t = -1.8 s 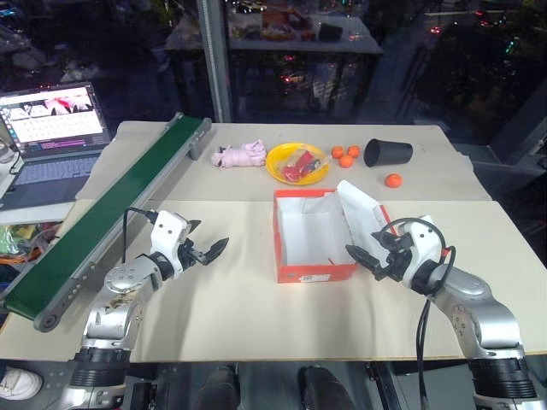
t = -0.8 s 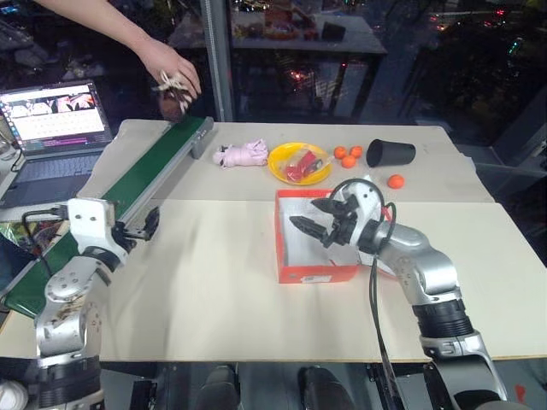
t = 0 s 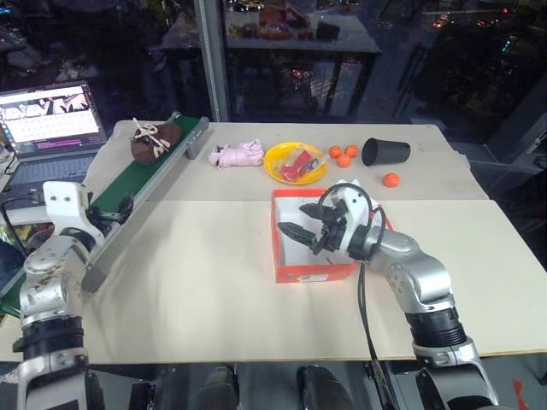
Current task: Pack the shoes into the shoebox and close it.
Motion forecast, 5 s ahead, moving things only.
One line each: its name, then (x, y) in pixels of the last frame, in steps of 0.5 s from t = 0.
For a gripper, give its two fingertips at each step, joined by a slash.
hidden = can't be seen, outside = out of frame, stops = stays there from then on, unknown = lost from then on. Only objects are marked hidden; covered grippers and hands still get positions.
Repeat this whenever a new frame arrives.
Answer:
brown shoe with white laces: (156, 143) (134, 165) (109, 190) (100, 198) (147, 150) (268, 108) (318, 111) (368, 102) (369, 143) (358, 197) (350, 243)
red shoebox with hinged lid: (315, 236) (315, 236) (315, 236) (315, 236) (315, 236) (315, 236) (315, 236) (315, 236) (321, 237) (327, 239) (337, 241)
left gripper: (91, 193)/(131, 196) (75, 207)/(113, 209) (70, 216)/(102, 219) (74, 217)/(97, 224) (119, 173)/(135, 183) (234, 136)/(248, 148) (279, 140)/(292, 151) (217, 120)/(244, 123) (202, 133)/(232, 134) (203, 155)/(234, 157) (201, 173)/(233, 174)
right gripper: (277, 224)/(298, 207) (274, 223)/(295, 205) (275, 223)/(295, 204) (278, 222)/(299, 204) (285, 197)/(308, 187) (309, 125)/(328, 123) (326, 103)/(338, 105) (372, 93)/(382, 97) (373, 134)/(381, 135) (360, 188)/(367, 185) (350, 230)/(359, 221)

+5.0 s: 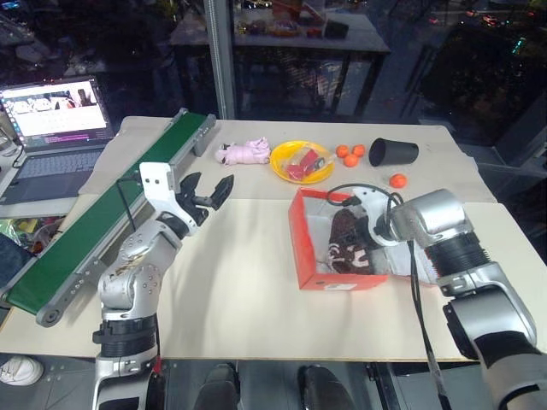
brown shoe with white laces: hidden hidden (181, 103) (164, 130) (148, 153) (129, 174) (111, 194) (166, 156) (254, 112) (295, 114) (303, 116)
left gripper: (201, 173)/(233, 174) (174, 176)/(209, 180) (141, 191)/(178, 194) (108, 202)/(145, 201) (79, 204)/(113, 199) (82, 206)/(110, 206) (86, 207)/(107, 213) (150, 164)/(167, 171) (238, 122)/(253, 128) (280, 126)/(293, 130) (287, 127)/(300, 132)
right gripper: (350, 230)/(359, 221) (322, 203)/(341, 191) (291, 211)/(313, 192) (260, 222)/(281, 200) (242, 230)/(261, 205) (245, 231)/(265, 205) (248, 231)/(268, 204) (258, 182)/(281, 170) (274, 121)/(297, 123) (288, 107)/(305, 106) (301, 113)/(315, 112)

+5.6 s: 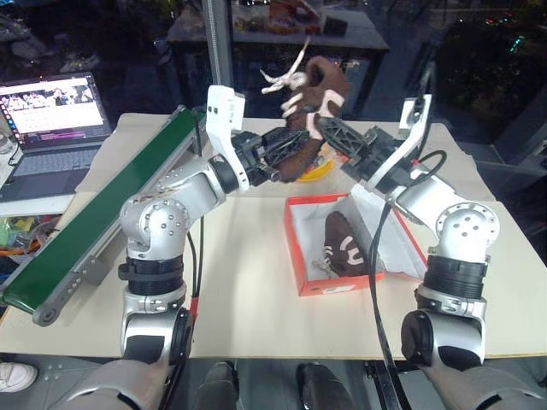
brown shoe with white laces: (314, 118) (362, 122) (329, 209) (323, 243) stops
left gripper: (295, 128)/(309, 134) (215, 114)/(250, 120) (222, 149)/(253, 163) (210, 157)/(243, 169) (213, 163)/(245, 175) (216, 169)/(248, 181) (222, 173)/(253, 187) (258, 190)/(275, 216) (282, 197)/(289, 231) (279, 194)/(287, 228) (277, 190)/(285, 223)
right gripper: (317, 120)/(327, 120) (366, 121)/(376, 120) (330, 202)/(341, 197) (324, 237)/(333, 232) (325, 227)/(334, 222) (327, 217)/(335, 212) (325, 200)/(332, 194) (376, 244)/(384, 240) (400, 282)/(408, 280) (416, 260)/(424, 257) (425, 230)/(433, 225)

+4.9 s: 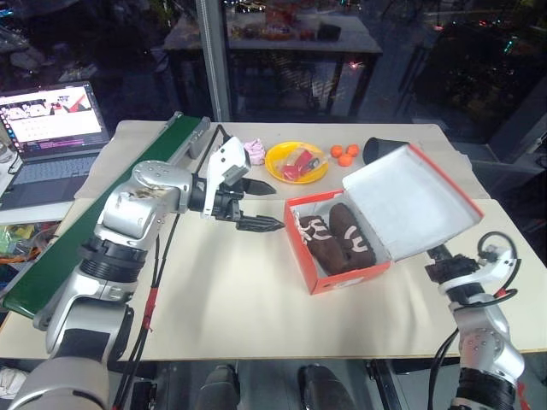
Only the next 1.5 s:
left gripper: (277, 192)/(285, 225) (272, 187)/(283, 219) (257, 189)/(273, 217) (244, 203)/(262, 229)
right gripper: (428, 243)/(436, 239) (351, 218)/(359, 215) (312, 231)/(320, 228) (356, 219)/(374, 210)

